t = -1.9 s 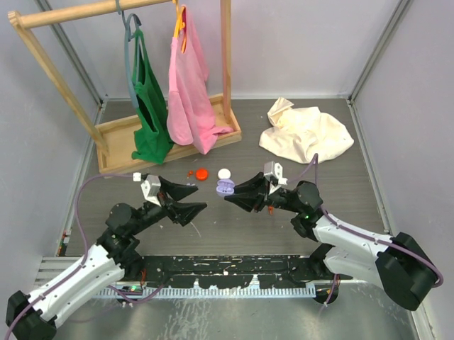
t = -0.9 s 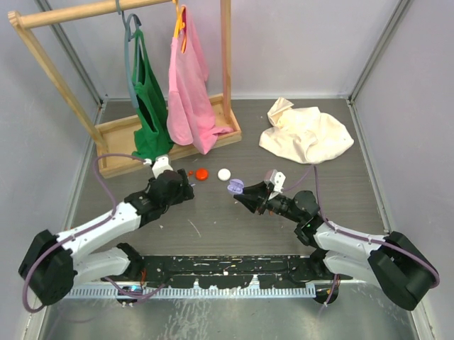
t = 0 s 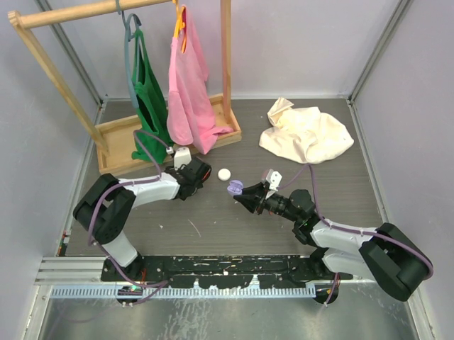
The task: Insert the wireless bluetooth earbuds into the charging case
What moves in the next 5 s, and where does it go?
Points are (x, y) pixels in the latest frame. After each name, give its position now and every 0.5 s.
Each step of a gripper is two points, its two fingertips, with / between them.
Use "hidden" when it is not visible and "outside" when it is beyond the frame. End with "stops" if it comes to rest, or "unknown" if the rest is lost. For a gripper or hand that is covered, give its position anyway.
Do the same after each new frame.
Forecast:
robot's left gripper: (177, 185)/(193, 181) (178, 190)/(189, 188) (180, 189)/(191, 187) (183, 184)/(191, 183) (185, 185)/(191, 185) (187, 184)/(190, 184) (185, 190)/(189, 190) (198, 179)/(201, 179) (214, 174)/(217, 176) (226, 172)/(228, 174) (232, 174)/(234, 176)

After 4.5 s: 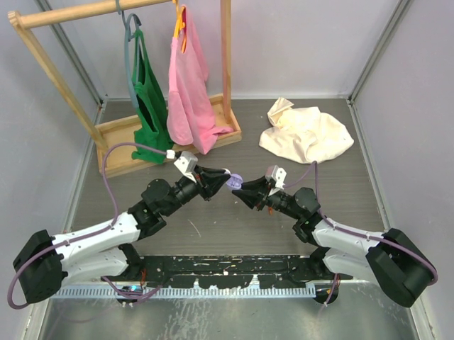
robot's left gripper: (226, 172)/(229, 174) (232, 174)/(234, 176) (232, 174)/(234, 177) (231, 175)/(234, 178) (232, 177)/(234, 180) (231, 179)/(233, 182) (229, 177)/(234, 183) (215, 172)/(232, 188) (215, 168)/(236, 182) (208, 166)/(230, 177) (200, 166)/(220, 174)

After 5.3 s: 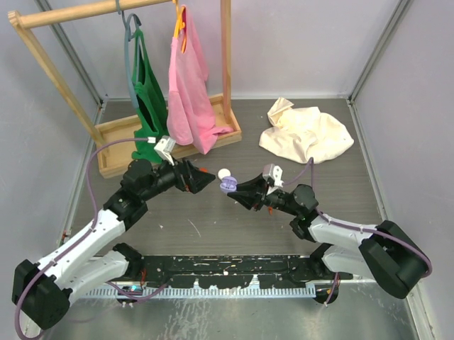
purple charging case: (228, 185) (225, 187) (221, 188) (218, 190) (221, 189) (225, 189) (253, 181) (289, 177) (305, 178) (310, 178) (311, 178)
purple earbud: (226, 187) (222, 189) (219, 190) (215, 192) hidden hidden hidden hidden hidden hidden hidden
robot's left gripper: (199, 170)/(215, 176) (212, 179)/(221, 180) (219, 179)/(223, 180) (219, 181)/(222, 182) (217, 182)/(220, 185) (184, 179)/(201, 185) (140, 180)/(166, 186) (133, 185)/(160, 190) stops
robot's right gripper: (228, 193)/(230, 186) (221, 195)/(222, 189) (219, 196)/(220, 190) (219, 196)/(219, 190) (219, 198)/(220, 193) (225, 194)/(228, 190) (252, 184)/(256, 183) (286, 178)/(291, 180) (302, 179)/(305, 183) (305, 178)/(309, 185) (306, 180)/(313, 192)

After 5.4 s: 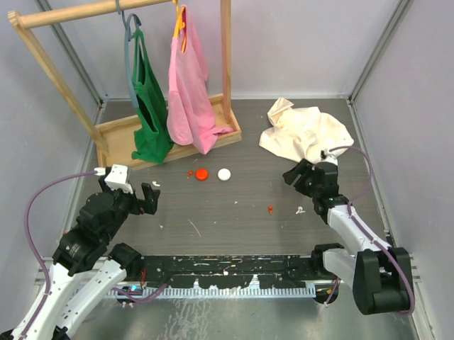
white charging case: (224, 174) (224, 174) (224, 174) hidden hidden hidden (221, 184) (218, 191) (215, 192) (215, 195) (214, 198)
robot's left gripper: (132, 185)/(159, 189) (132, 185)/(159, 189) (132, 185)/(159, 190) (132, 185)/(159, 190) (134, 186)/(161, 191) (151, 188)/(174, 196) (176, 191)/(195, 196) (194, 195)/(207, 196) (207, 195)/(213, 196) (213, 197)/(215, 198) (213, 200)/(215, 201)
robot's right gripper: (284, 175)/(297, 183) (254, 176)/(270, 175) (228, 182)/(243, 173) (218, 181)/(231, 171) (219, 180)/(228, 173) (219, 186)/(228, 176) (222, 192)/(227, 177) (220, 201)/(219, 185) (218, 202)/(213, 186) (218, 206)/(211, 191) (219, 207)/(211, 192)

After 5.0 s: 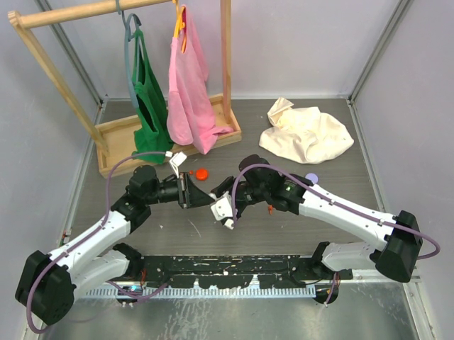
white charging case: (214, 198) (209, 198) (205, 194) (201, 187) (197, 179) (196, 177) (195, 176) (194, 178) (198, 182) (202, 188) (203, 189)
robot's left gripper: (213, 200)/(215, 201) (209, 198)/(211, 199) (202, 194)/(204, 196) (196, 184)/(198, 186) (195, 178)/(196, 180) (194, 176)/(195, 178) (195, 176)/(195, 178) (195, 175)/(196, 179) (200, 181)/(201, 188) (204, 187)/(205, 192) (204, 188)/(206, 195)
robot's right gripper: (218, 207)/(211, 192) (220, 209)/(210, 185) (214, 206)/(212, 177) (207, 197)/(219, 172) (204, 190)/(217, 173) (198, 184)/(203, 174) (198, 181)/(200, 175) (198, 181)/(200, 176) (204, 184)/(206, 179) (206, 191)/(207, 185) (208, 191)/(209, 185)

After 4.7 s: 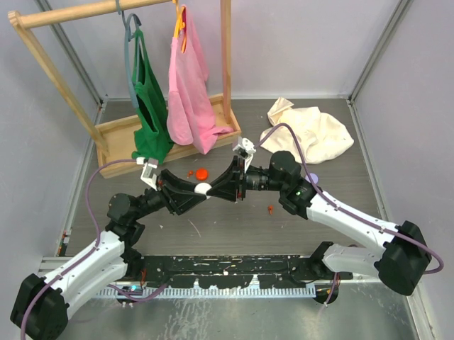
robot's left gripper: (204, 187)/(205, 194) (205, 189)/(206, 193) (206, 190)/(206, 193) (208, 195)/(209, 199) (208, 195)/(209, 199) (209, 198)/(210, 201) (209, 198)/(210, 202) (210, 195)/(211, 198) (209, 196)/(211, 200) stops
robot's right gripper: (207, 192)/(208, 186) (208, 191)/(209, 185) (208, 195)/(211, 181) (208, 194)/(212, 179) (208, 194)/(212, 178) (210, 188)/(215, 173) (211, 183)/(219, 169) (234, 179)/(250, 172) (269, 195)/(290, 197) (293, 201)/(309, 208) (301, 207)/(309, 212)

